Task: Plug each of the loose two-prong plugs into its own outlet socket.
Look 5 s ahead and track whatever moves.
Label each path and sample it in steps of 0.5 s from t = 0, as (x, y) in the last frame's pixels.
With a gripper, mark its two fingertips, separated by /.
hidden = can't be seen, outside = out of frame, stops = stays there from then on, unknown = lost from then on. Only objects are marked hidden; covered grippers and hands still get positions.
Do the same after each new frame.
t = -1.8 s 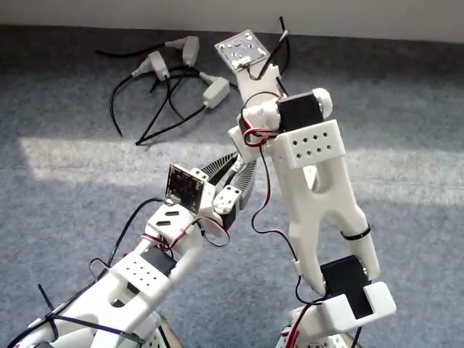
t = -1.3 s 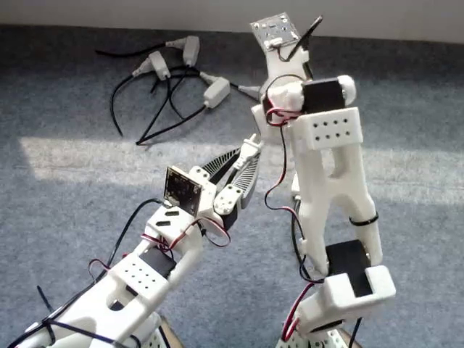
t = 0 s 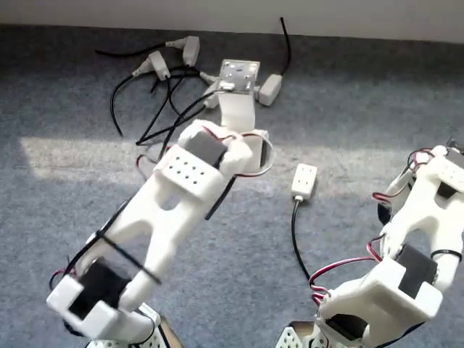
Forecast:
left gripper: (239, 155)/(254, 158) (271, 155)/(286, 157) (295, 161)/(310, 164) (299, 170)/(314, 172) (295, 169)/(310, 171) (295, 167)/(310, 169) (296, 170)/(310, 172) (298, 173)/(312, 175) stops
right gripper: (384, 222)/(397, 226) (367, 220)/(381, 225) (356, 220)/(371, 225) stops

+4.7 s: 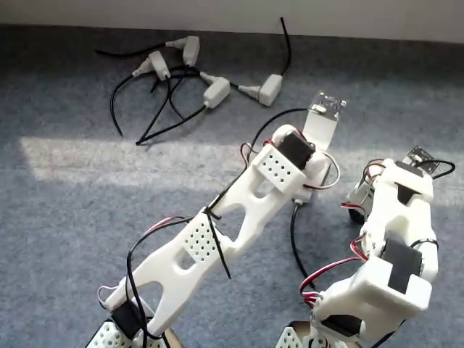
white two-prong plug with black cord: hidden hidden hidden hidden hidden hidden hidden (292, 173) (295, 173) (301, 182) (302, 184)
left gripper: (299, 173)/(313, 178) (298, 174)/(313, 178) (296, 177)/(310, 181) (290, 164)/(303, 169) (289, 153)/(303, 158) (292, 151)/(307, 158) (286, 154)/(301, 162) (285, 168)/(298, 179) (288, 173)/(300, 185) (294, 182)/(305, 193) (295, 184)/(305, 194)
right gripper: (356, 220)/(370, 225) (356, 220)/(370, 225) (356, 220)/(370, 225) (356, 219)/(371, 224) (362, 214)/(376, 219) (371, 207)/(385, 213) (371, 207)/(385, 213) (370, 198)/(384, 204) (358, 181)/(373, 185) (345, 177)/(361, 179) (347, 177)/(362, 179)

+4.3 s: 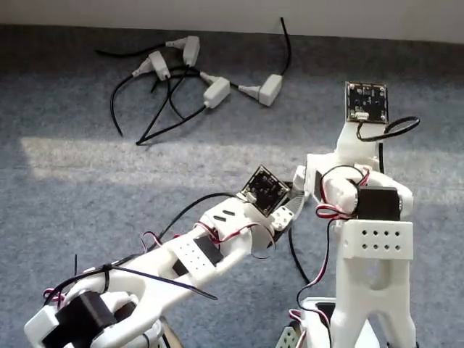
white two-prong plug with black cord: (300, 181) (301, 183) (303, 186) (304, 188) (302, 180) (295, 175) (242, 174) (220, 170) stops
left gripper: (294, 182)/(304, 193) (295, 183)/(305, 194) (296, 184)/(306, 194) (297, 186)/(307, 195) (295, 178)/(307, 189) (288, 174)/(295, 187) (233, 172)/(250, 182) (198, 180)/(218, 189) (208, 175)/(243, 181) (209, 173)/(239, 178) (210, 172)/(235, 176)
right gripper: (344, 177)/(360, 178) (346, 177)/(362, 179) (348, 177)/(363, 179) (350, 177)/(365, 180) (345, 182)/(360, 183) (346, 187)/(362, 189) (344, 198)/(360, 202) (339, 203)/(355, 207) (334, 204)/(349, 207) stops

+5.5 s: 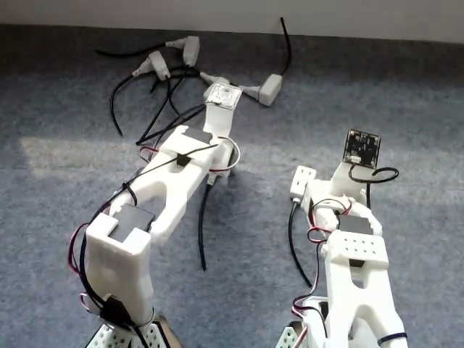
right gripper: (334, 204)/(349, 207) (334, 204)/(349, 207) (334, 204)/(349, 207) (334, 204)/(349, 207) (338, 204)/(353, 208) (343, 205)/(358, 210) stops

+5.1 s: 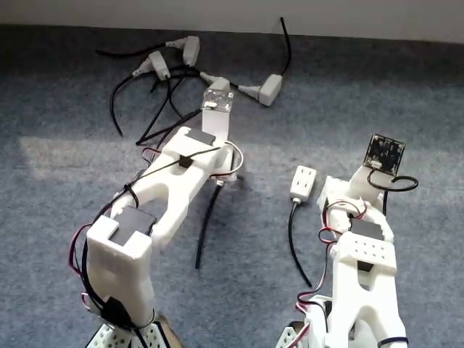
left gripper: (215, 170)/(238, 176) (215, 169)/(242, 174) (218, 168)/(242, 173) (224, 164)/(243, 170) (229, 161)/(244, 167) (252, 169)/(264, 178) (271, 174)/(283, 185) (292, 181)/(305, 194) (296, 180)/(308, 193) (297, 175)/(309, 188) (295, 173)/(307, 186)
right gripper: (345, 206)/(360, 211) (345, 206)/(360, 211) (345, 206)/(360, 211) (346, 205)/(361, 211) (346, 205)/(361, 210) (353, 206)/(368, 214) (355, 200)/(370, 209) (348, 183)/(364, 190) (344, 182)/(359, 188) (339, 184)/(355, 189) (334, 182)/(350, 186)

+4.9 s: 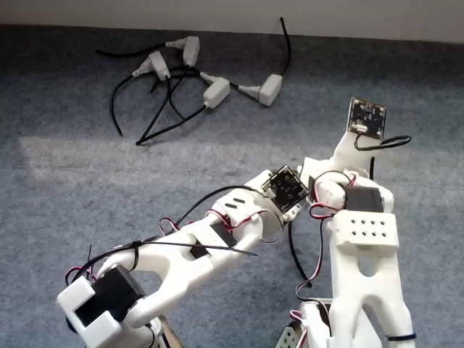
white two-prong plug with black cord: hidden (306, 186) hidden hidden hidden hidden hidden (309, 179) (307, 178) (305, 176) (303, 176)
left gripper: (294, 172)/(307, 185) (297, 177)/(310, 190) (299, 179)/(311, 192) (299, 180)/(312, 193) (298, 180)/(311, 193) (298, 179)/(310, 192) (299, 176)/(312, 189) (301, 173)/(314, 186) (300, 170)/(313, 184) stops
right gripper: (333, 182)/(349, 186) (341, 182)/(356, 187) (345, 183)/(360, 188) (344, 187)/(359, 192) (341, 189)/(356, 193) (340, 190)/(356, 195) (343, 193)/(358, 198) (345, 195)/(361, 201) (342, 198)/(357, 204) (337, 201)/(352, 207) (334, 203)/(349, 209)

